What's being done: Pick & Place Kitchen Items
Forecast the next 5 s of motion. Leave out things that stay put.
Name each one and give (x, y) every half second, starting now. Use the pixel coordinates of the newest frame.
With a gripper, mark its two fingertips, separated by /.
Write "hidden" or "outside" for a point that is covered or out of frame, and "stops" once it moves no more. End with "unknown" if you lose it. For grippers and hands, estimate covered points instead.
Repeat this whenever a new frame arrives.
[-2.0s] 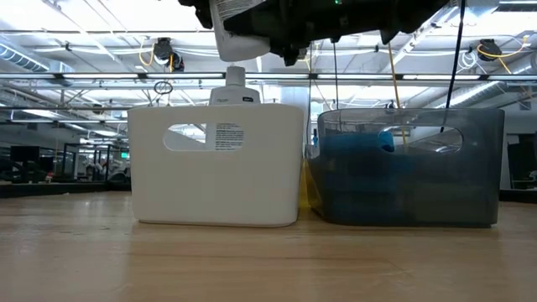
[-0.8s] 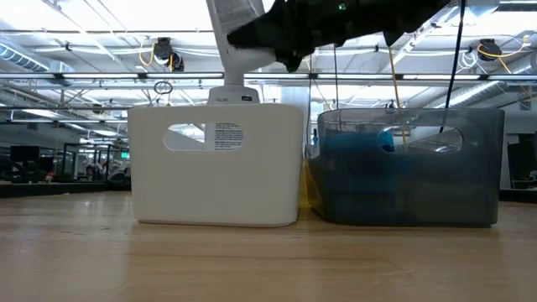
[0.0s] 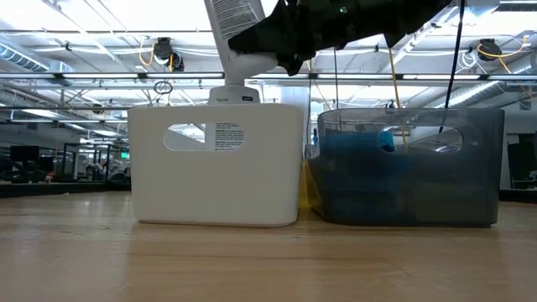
white plastic cleaner bottle: (235, 8) (239, 7) (227, 25) (227, 78) (232, 123) (236, 133) (239, 133) stops
robot's left gripper: outside outside outside (243, 17)/(239, 6) (241, 62)/(238, 55) (244, 73)/(237, 59) (243, 34)/(236, 7) (217, 17)/outside (197, 48)/(191, 25) stops
robot's right gripper: (232, 50)/(233, 56) (237, 46)/(239, 55) (294, 3)/(289, 31) outside/(306, 19) outside/(306, 15) outside/(306, 17) outside/(306, 17) outside/(308, 24) (362, 103)/(358, 109) (418, 165)/(406, 157) (431, 193)/(418, 184)

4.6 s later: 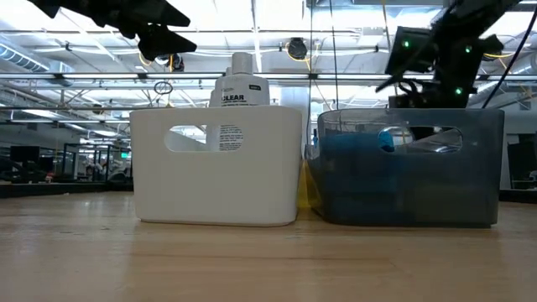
robot's left gripper: (197, 48)/(191, 24) (197, 48)/(191, 24) (197, 48)/(191, 24) (197, 48)/(191, 24) (197, 49)/(191, 24) (197, 48)/(191, 24) (197, 49)/(191, 24) (201, 48)/(195, 23) (207, 54)/(203, 31) (209, 60)/(205, 38) (209, 61)/(205, 39)
robot's right gripper: (425, 172)/(413, 165) (434, 196)/(422, 188) (433, 201)/(429, 198) (408, 169)/(404, 165) (453, 183)/(424, 172) (456, 196)/(439, 190) (405, 178)/(399, 174) (346, 98)/(346, 98) (380, 159)/(384, 158) (384, 201)/(390, 190) (390, 196)/(395, 190)

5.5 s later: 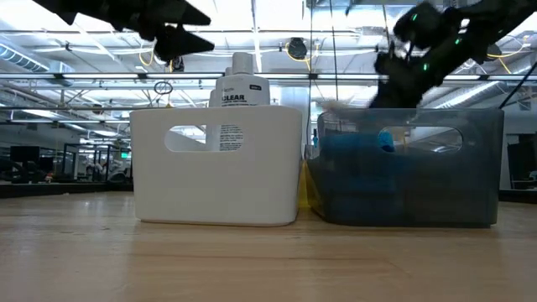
white plastic cleaner bottle: (357, 126) (343, 73) (329, 21) (323, 0) (322, 0) (319, 0) (260, 0) (250, 38) (254, 5) (257, 6) (265, 2)
robot's left gripper: (214, 48)/(210, 24) outside outside outside outside outside outside outside outside outside outside
robot's right gripper: (359, 122)/(366, 128) outside/(321, 8) outside outside outside outside outside/(297, 7) outside/(291, 15) outside outside outside/(260, 21)

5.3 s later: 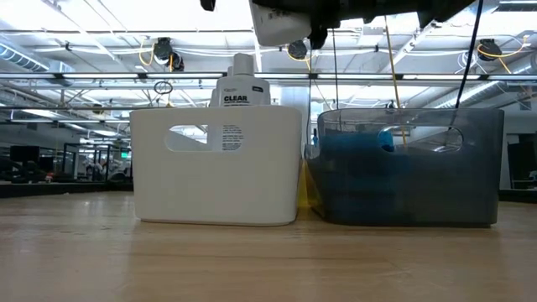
white plastic cleaner bottle: (270, 0) (272, 0) (271, 1) (276, 1) (285, 0) (248, 4) (211, 8) (224, 52) (237, 96) (245, 115) (245, 116)
robot's left gripper: outside outside outside outside outside outside outside (186, 37)/(174, 25) (199, 65)/(181, 50) (208, 44)/(171, 6) outside
robot's right gripper: (253, 9)/(255, 18) (258, 28)/(258, 35) (257, 30)/(257, 37) (257, 33)/(257, 40) (283, 21)/(282, 35) outside/(311, 13) stops

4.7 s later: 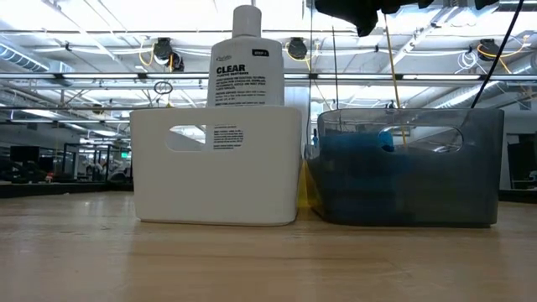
robot's left gripper: outside outside (126, 52)/(126, 32) (138, 71)/(131, 55) (137, 81)/(127, 61) (137, 85)/(125, 64) stops
robot's right gripper: outside/(310, 10) outside/(310, 9) outside/(310, 9) (319, 15)/(313, 30) (358, 57)/(353, 71) (398, 64)/(388, 79) (400, 113)/(402, 117) stops

